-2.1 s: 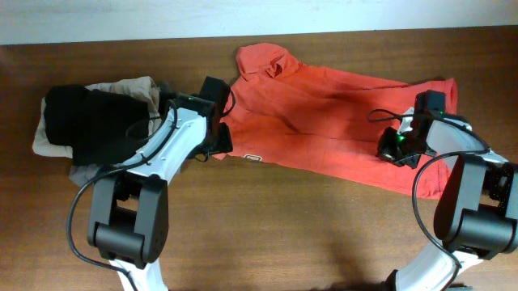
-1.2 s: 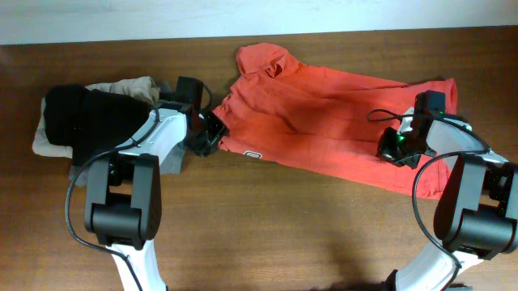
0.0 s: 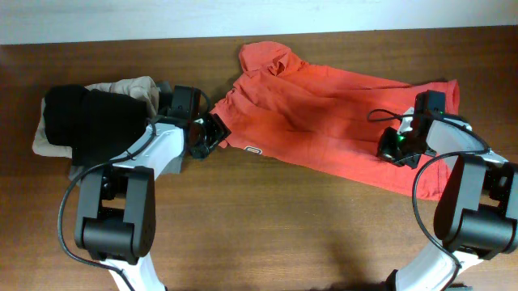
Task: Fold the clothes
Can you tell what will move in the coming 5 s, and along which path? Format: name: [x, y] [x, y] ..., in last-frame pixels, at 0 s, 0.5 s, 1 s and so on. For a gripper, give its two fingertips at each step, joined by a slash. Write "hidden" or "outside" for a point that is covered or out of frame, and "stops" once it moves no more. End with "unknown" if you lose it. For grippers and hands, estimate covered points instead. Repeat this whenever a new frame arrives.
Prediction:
red t-shirt: [334, 120] [334, 120] [334, 120] [334, 120] [335, 120] [336, 120] [334, 124] [330, 130] [332, 134] [336, 135] [338, 136]
robot's left gripper: [212, 145]/[228, 131] [213, 141]/[233, 121] [213, 137]/[233, 118] [218, 127]/[228, 119] [214, 142]/[230, 130] [223, 121]/[223, 120] [216, 133]/[216, 133] [210, 145]/[210, 145] [208, 161]/[211, 161] [220, 161]/[223, 161] [217, 165]/[222, 165]
robot's right gripper: [377, 155]/[380, 157] [377, 155]/[381, 157] [377, 155]/[381, 157] [377, 155]/[381, 157] [377, 155]/[381, 157] [377, 155]/[381, 157] [377, 155]/[381, 157] [373, 166]/[375, 167] [383, 167]/[387, 170] [416, 194]/[418, 197] [440, 199]/[442, 201]

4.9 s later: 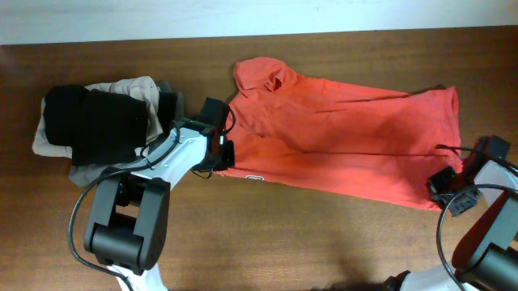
robot's left gripper: [217, 165]/[222, 164] [206, 168]/[229, 166] [199, 101]/[238, 100] [214, 69]/[250, 77] [227, 61]/[259, 65] [234, 79]/[254, 72] [242, 82]/[256, 77] [251, 81]/[251, 81] [253, 53]/[253, 53] [259, 76]/[259, 76] [262, 74]/[262, 74]
robot's right gripper: [434, 198]/[436, 201] [449, 196]/[451, 199] [461, 186]/[463, 189] [462, 122]/[470, 130] [436, 114]/[448, 124] [436, 118]/[449, 128] [436, 122]/[449, 132] [436, 124]/[448, 134] [436, 124]/[448, 134] [434, 124]/[446, 134] [324, 102]/[333, 106]

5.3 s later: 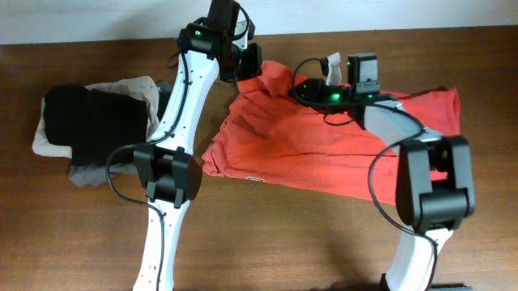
robot's left gripper: [262, 72]/[262, 72] [263, 68]/[263, 68] [263, 68]/[263, 68] [263, 69]/[263, 69] [262, 70]/[262, 70] [262, 72]/[262, 72] [262, 72]/[262, 72] [263, 72]/[263, 72] [263, 72]/[263, 72] [249, 86]/[249, 86] [224, 96]/[247, 95]
robot's right gripper: [289, 91]/[298, 96] [279, 93]/[290, 101] [274, 88]/[287, 95] [261, 97]/[277, 101] [278, 93]/[282, 95] [276, 89]/[286, 96] [272, 87]/[283, 97] [272, 87]/[276, 91] [284, 82]/[284, 82] [286, 86]/[287, 86] [295, 122]/[295, 122]

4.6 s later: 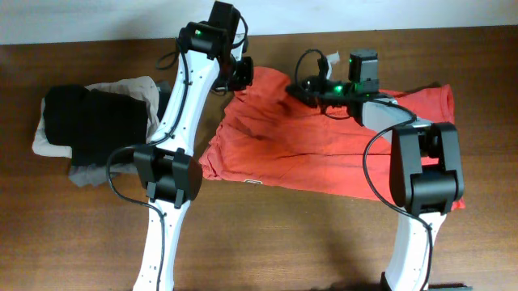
robot's left gripper: [244, 88]/[245, 87] [223, 97]/[247, 96] [230, 77]/[257, 80] [242, 95]/[259, 98] [243, 95]/[246, 95] [230, 92]/[245, 89] [218, 67]/[243, 62] [225, 77]/[245, 76] [243, 83]/[243, 83] [242, 89]/[242, 89] [242, 89]/[242, 89]
robot's right gripper: [287, 92]/[287, 92] [295, 121]/[297, 124] [357, 85]/[363, 92] [423, 92]/[433, 101] [413, 121]/[418, 125] [417, 134]/[421, 137] [420, 95]/[434, 107] [423, 93]/[437, 104] [432, 95]/[448, 106] [433, 90]/[450, 103] [426, 86]/[435, 95]

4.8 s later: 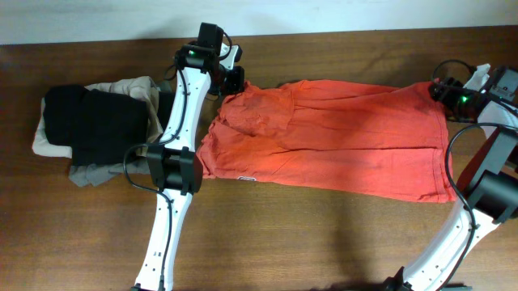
red t-shirt: [329, 137] [329, 137] [327, 140] [327, 141] [328, 138] [327, 139] [327, 138] [324, 137] [321, 147] [317, 157] [312, 159]
robot's left gripper: [242, 89]/[242, 89] [242, 89]/[242, 89] [241, 86]/[241, 86] [231, 101]/[232, 101] [232, 89]/[232, 89] [233, 88]/[233, 88] [228, 88]/[229, 88] [225, 81]/[226, 81] [226, 108]/[228, 109] [228, 128]/[230, 128] [214, 152]/[218, 152]
robot's right gripper: [428, 86]/[443, 99] [426, 92]/[427, 92] [438, 89]/[438, 89] [430, 107]/[430, 107] [446, 80]/[446, 80] [444, 97]/[444, 97] [445, 99]/[445, 99] [443, 102]/[444, 102] [428, 120]/[428, 120] [432, 138]/[433, 138] [426, 139]/[433, 144]

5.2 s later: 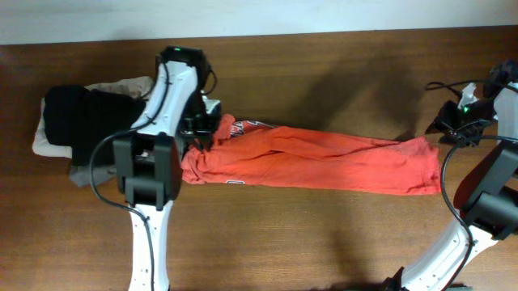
red t-shirt: [309, 159] [306, 159] [306, 159] [306, 159] [313, 156] [320, 153] [316, 152] [310, 151] [302, 153] stops
robot's left gripper: [203, 150]/[208, 150] [188, 127]/[205, 126] [247, 115]/[254, 117] [254, 124]/[261, 126] [247, 129]/[255, 132] [239, 111]/[247, 114] [220, 55]/[234, 61] [205, 51]/[222, 58] [199, 52]/[216, 58] stops
robot's right gripper: [426, 131]/[439, 140] [413, 124]/[423, 134] [392, 125]/[414, 140] [426, 140]/[448, 161] [410, 154]/[425, 173] [418, 158]/[419, 158] [464, 96]/[464, 96] [321, 96]/[322, 96] [279, 135]/[284, 135] [284, 131]/[287, 130] [277, 135]/[279, 135]

